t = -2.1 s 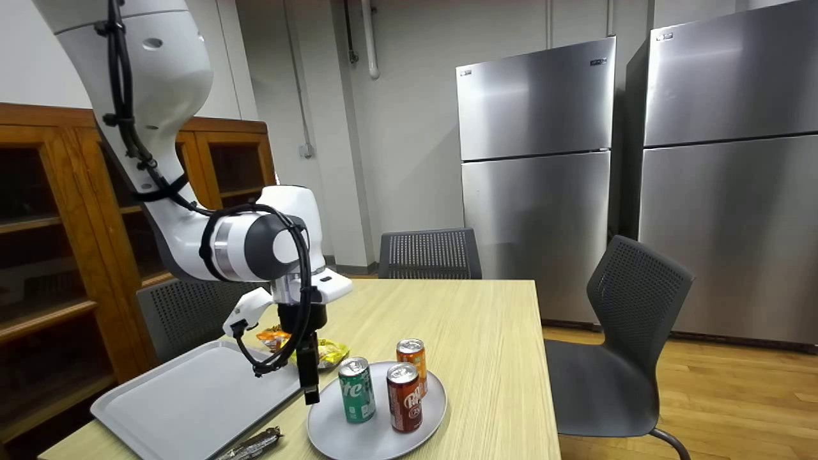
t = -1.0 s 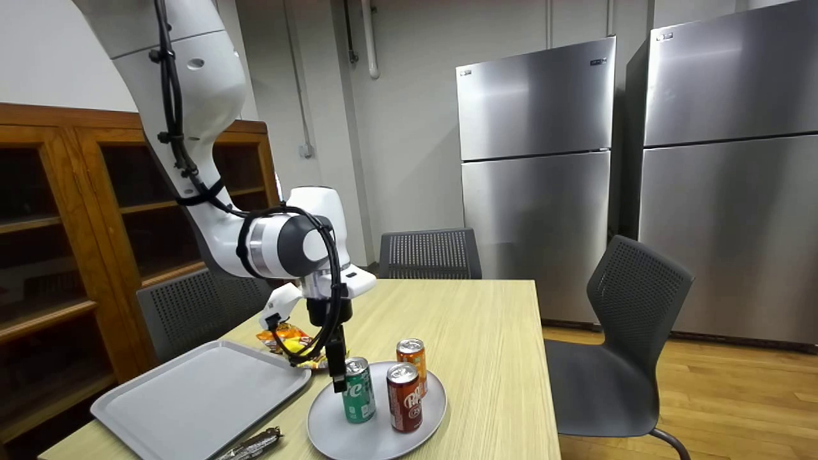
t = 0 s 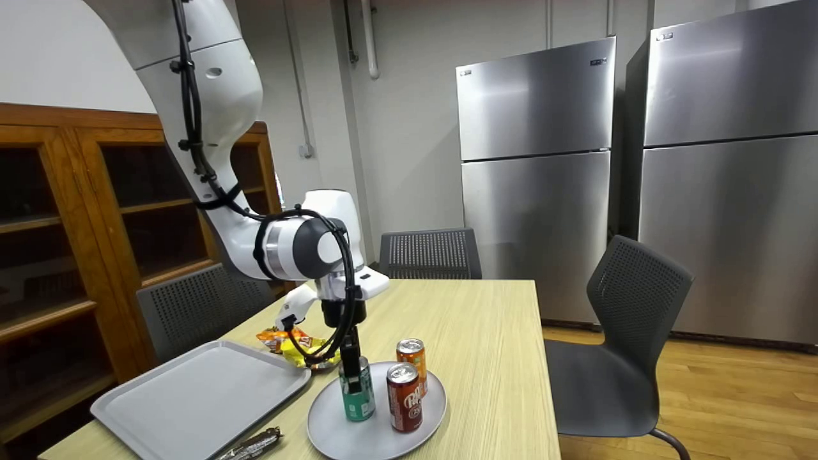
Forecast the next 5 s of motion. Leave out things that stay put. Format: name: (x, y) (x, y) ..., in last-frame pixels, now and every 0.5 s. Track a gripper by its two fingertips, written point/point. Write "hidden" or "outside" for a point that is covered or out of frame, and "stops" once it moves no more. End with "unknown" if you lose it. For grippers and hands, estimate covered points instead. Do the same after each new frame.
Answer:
green Sprite can: (357, 390) (353, 382) (329, 360) (280, 341) (231, 338) (200, 343) (180, 350) (166, 357) (165, 364) stops
gripper: (357, 390)/(353, 369) (357, 387)/(353, 370) (337, 360)/(331, 346) (284, 339)/(277, 328) (235, 333)/(225, 326) (206, 339)/(194, 333) (188, 345)/(173, 340) (174, 351)/(159, 347) (175, 359)/(159, 355) (182, 348)/(160, 343) (198, 326)/(176, 320)

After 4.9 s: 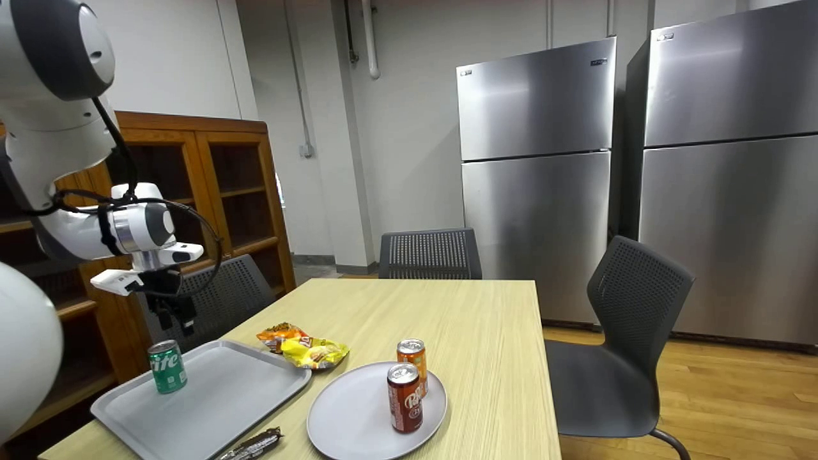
gripper: (192, 332)/(170, 327) (212, 316)/(191, 311) (224, 312)/(201, 308) (250, 321)/(223, 317) (285, 328)/(258, 323) (321, 328)/(294, 320) (353, 330)/(328, 318) (379, 333)/(354, 319) (394, 343)/(371, 327) (410, 348)/(390, 330) (423, 347)/(403, 331)

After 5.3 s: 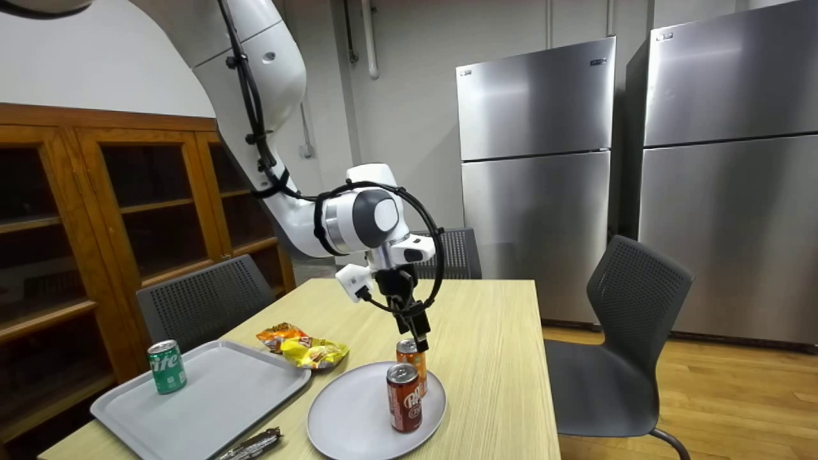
orange soda can: (412, 368) (412, 367) (411, 365) (398, 354) (360, 332) (302, 323) (252, 326) (219, 332) (209, 340) (210, 346) (216, 349)
gripper: (425, 350)/(405, 333) (423, 360)/(405, 343) (421, 363)/(409, 352) (412, 349)/(401, 338) (372, 326)/(361, 317) (312, 314)/(302, 306) (258, 318)/(247, 310) (229, 324)/(217, 318) (218, 332)/(206, 325) (221, 338)/(209, 332) (227, 341)/(215, 335)

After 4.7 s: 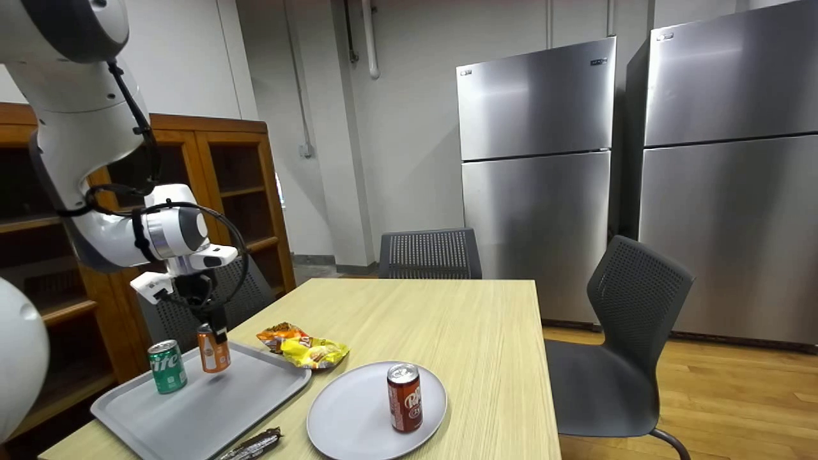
gripper: (224, 340)/(212, 333) (229, 342)/(218, 336) (232, 331)/(215, 323) (244, 313)/(227, 305) (258, 310)/(242, 302) (274, 316)/(257, 307) (295, 321)/(276, 311) (320, 329)/(301, 315) (345, 349)/(327, 328) (368, 362)/(352, 336) (378, 372)/(364, 345)

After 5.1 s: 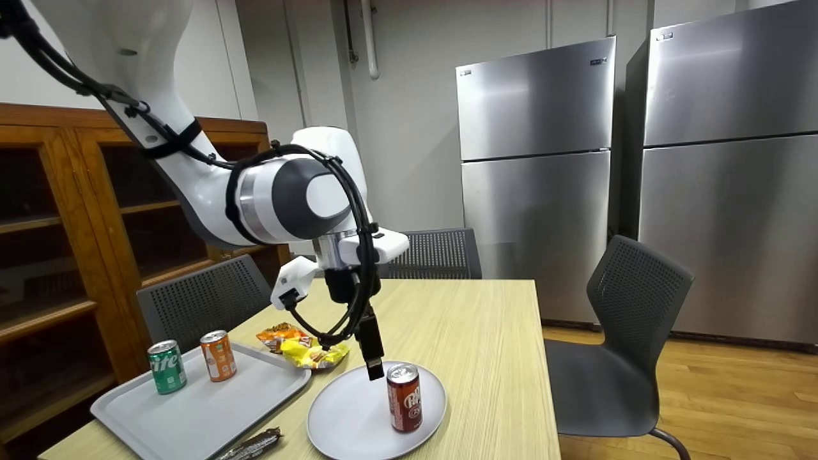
dark red Dr Pepper can: (404, 397) (404, 397) (404, 397) (404, 397) (405, 398) (406, 400) (402, 397) (367, 376) (321, 355) (268, 349) (231, 349)
gripper: (379, 376)/(366, 348) (389, 380)/(379, 353) (398, 387)/(390, 361) (400, 399)/(393, 373) (404, 401)/(398, 375) (406, 401)/(402, 378) (404, 396)/(400, 377) (375, 372)/(371, 355) (321, 350)/(317, 335) (268, 344)/(263, 331) (232, 337)/(225, 327)

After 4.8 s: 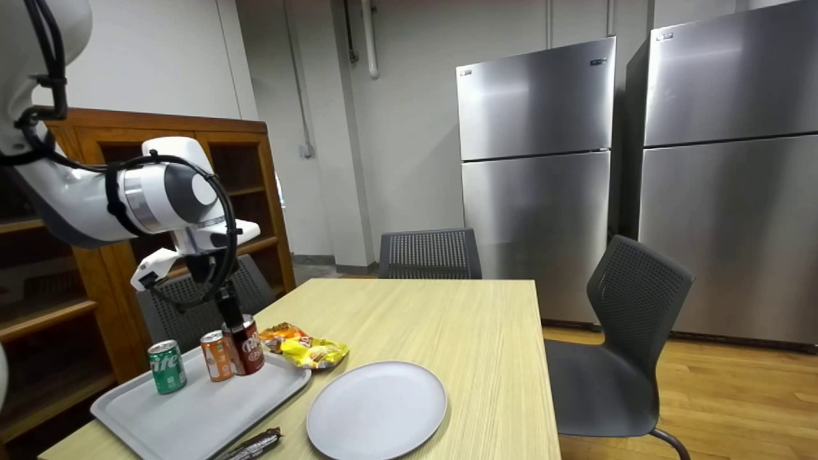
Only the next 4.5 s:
dark red Dr Pepper can: (243, 345) (213, 355) (196, 366) (198, 380) (213, 384) stops
gripper: (245, 339)/(239, 327) (213, 342)/(205, 332) (195, 358)/(186, 350) (203, 370)/(195, 362) (216, 372)/(208, 364) (217, 374)/(210, 366) (219, 355)/(208, 343) (219, 329)/(208, 318) (222, 320)/(211, 309) (222, 321)/(210, 310)

